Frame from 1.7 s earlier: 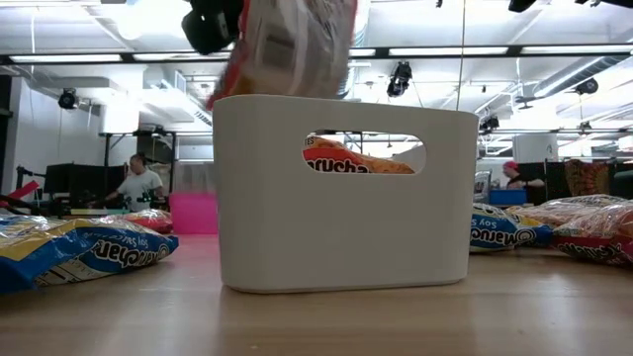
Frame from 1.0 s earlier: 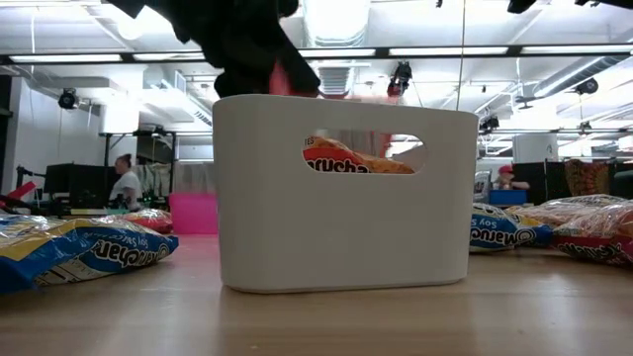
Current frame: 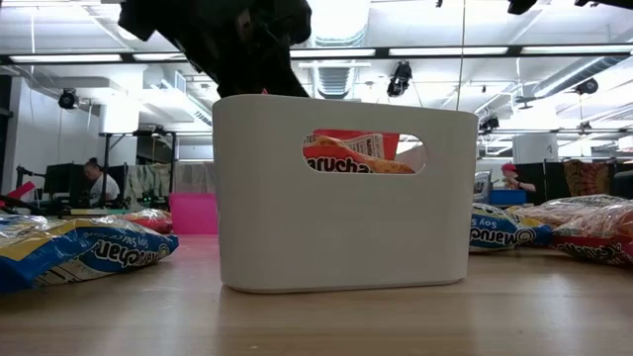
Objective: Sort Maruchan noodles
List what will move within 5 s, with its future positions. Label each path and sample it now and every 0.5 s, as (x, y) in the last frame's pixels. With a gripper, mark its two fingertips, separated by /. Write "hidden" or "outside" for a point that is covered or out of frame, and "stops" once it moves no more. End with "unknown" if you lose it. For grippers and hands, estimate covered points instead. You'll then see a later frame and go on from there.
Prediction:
dark red Maruchan noodle packet: (572, 219) (572, 219) (572, 219) (572, 219) (572, 219) (572, 219) (572, 219) (572, 220) (559, 212) (526, 189) (451, 127)
robot's left gripper: (320, 136)/(321, 130) (318, 77)/(318, 68) (274, 43)/(272, 38) (231, 56)/(228, 53) (223, 48)/(223, 48) (226, 35)/(226, 35) (226, 36)/(226, 36) (225, 40)/(225, 39) (229, 48)/(229, 49) (229, 49)/(229, 49) (232, 40)/(233, 39)
robot's right gripper: outside outside outside (432, 15)/(436, 36) (462, 108)/(478, 122) (533, 137)/(554, 144) (577, 174)/(597, 176) (578, 207)/(592, 211) (559, 224)/(562, 227) (492, 163)/(492, 163) (428, 85)/(428, 85)

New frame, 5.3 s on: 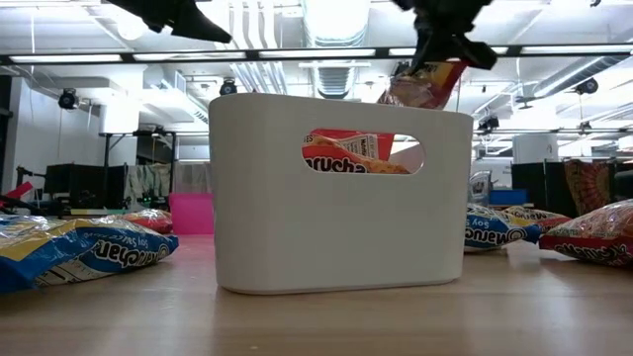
dark red Maruchan noodle packet: (419, 106) (425, 136) hidden hidden hidden hidden hidden hidden hidden hidden hidden
robot's left gripper: (225, 38)/(227, 39) (218, 40)/(219, 40) (214, 41)/(215, 42) (214, 42)/(215, 42) (213, 42)/(215, 43) (214, 42)/(215, 43) (214, 42)/(215, 42) (214, 46)/(216, 45) (227, 86)/(227, 84) (230, 99)/(231, 98) (231, 98)/(231, 97)
robot's right gripper: (412, 79)/(413, 80) (430, 120)/(430, 120) (442, 157)/(443, 157) (455, 179)/(456, 179) (451, 192)/(457, 189) (441, 148)/(453, 146) (383, 97)/(393, 104) (406, 134)/(413, 146) (438, 157)/(451, 169) (433, 162)/(452, 177) (424, 165)/(444, 176)

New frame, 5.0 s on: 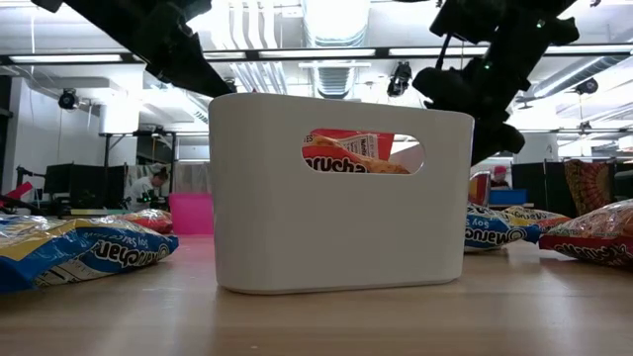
blue Maruchan noodle packet: (71, 251) (71, 251) (71, 251) (71, 251) (71, 251) (71, 251) (71, 251) (69, 247) (67, 220) (185, 131) (196, 136)
robot's left gripper: (231, 98)/(231, 97) (231, 98)/(231, 97) (209, 82)/(204, 72) (169, 134)/(146, 104) (130, 208)/(101, 191) (126, 214)/(99, 199) (117, 243)/(91, 229) (95, 239)/(89, 235) (110, 186)/(110, 186) (190, 94)/(190, 94) (193, 114)/(193, 115)
robot's right gripper: (424, 165)/(444, 176) (425, 167)/(443, 174) (393, 100)/(403, 110) (403, 64)/(407, 75) (416, 52)/(418, 64) (424, 13)/(420, 30) stops

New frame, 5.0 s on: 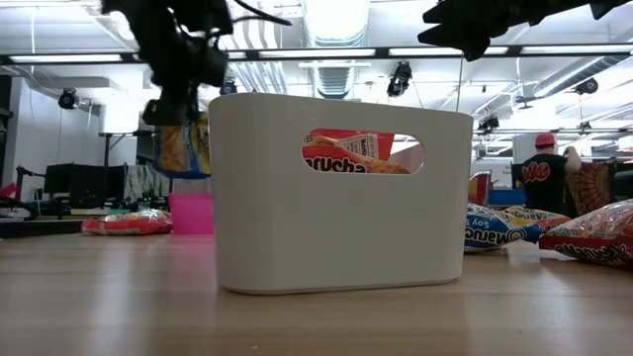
blue Maruchan noodle packet: (196, 136) (216, 149) (233, 165) (238, 191) hidden hidden hidden hidden hidden hidden hidden
robot's left gripper: (193, 114)/(193, 115) (224, 135)/(224, 135) (227, 153)/(227, 153) (236, 174)/(235, 176) (233, 172)/(230, 179) (233, 133)/(232, 140) (254, 85)/(256, 85) (259, 76)/(258, 70) (259, 82)/(258, 76) (261, 80)/(260, 73) (272, 45)/(272, 35)
robot's right gripper: (423, 17)/(419, 35) (423, 17)/(419, 35) (420, 26)/(416, 43) (418, 29)/(414, 46) (418, 29)/(415, 47) (409, 43)/(410, 66) (390, 118)/(404, 142) (389, 184)/(409, 200) (365, 209)/(386, 223) (363, 226)/(378, 235) (344, 198)/(346, 199)

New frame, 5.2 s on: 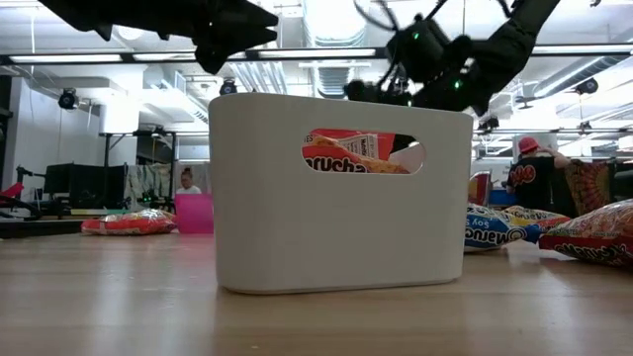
blue Maruchan noodle packet: hidden (315, 118) (295, 87) (289, 77) (292, 78) (292, 83) (242, 99) (215, 129) (208, 165) (218, 194) (221, 197)
robot's left gripper: (274, 35)/(274, 23) (271, 21)/(271, 7) (268, 41)/(267, 23) (270, 73)/(269, 57) (280, 95)/(280, 84) (276, 89)/(276, 86) (225, 95)/(226, 96) (200, 117)/(201, 119) (204, 155)/(202, 156) (214, 181)/(212, 182) (217, 186)/(212, 190)
robot's right gripper: (334, 167)/(335, 168) (324, 101)/(324, 102) (312, 73)/(312, 73) (303, 53)/(303, 54) (303, 54)/(304, 56) (306, 47)/(311, 60) (345, 29)/(353, 46) (348, 44)/(356, 57) (354, 62)/(360, 71) stops

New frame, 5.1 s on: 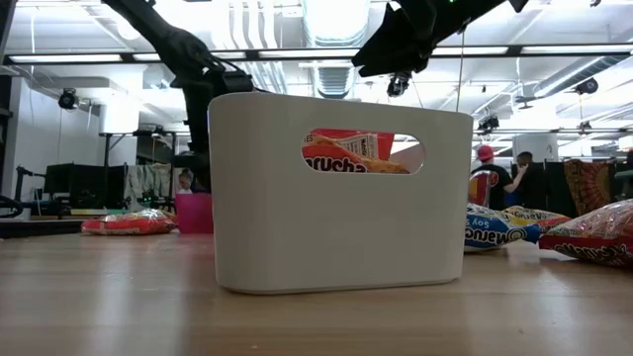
orange-red Maruchan noodle packet: (130, 222) (128, 222) (128, 222) (129, 222) (130, 222) (126, 219) (187, 165) (226, 129) (231, 119) (239, 103) (258, 65)
robot's left gripper: (214, 183)/(209, 189) (212, 162)/(207, 169) (174, 149)/(182, 149) (136, 198)/(149, 200) (131, 221)/(143, 225) (120, 215)/(121, 215) (149, 165)/(149, 165) (216, 89)/(216, 89) (221, 83)/(221, 83) (231, 73)/(231, 73) (237, 50)/(232, 41)
robot's right gripper: (354, 63)/(360, 73) (354, 63)/(360, 73) (353, 62)/(361, 75) (355, 58)/(361, 75) (355, 57)/(361, 74) (356, 57)/(361, 74) (351, 61)/(355, 76) (294, 52)/(295, 60) (263, 88)/(262, 87) (254, 99)/(253, 97) (271, 72)/(270, 72)

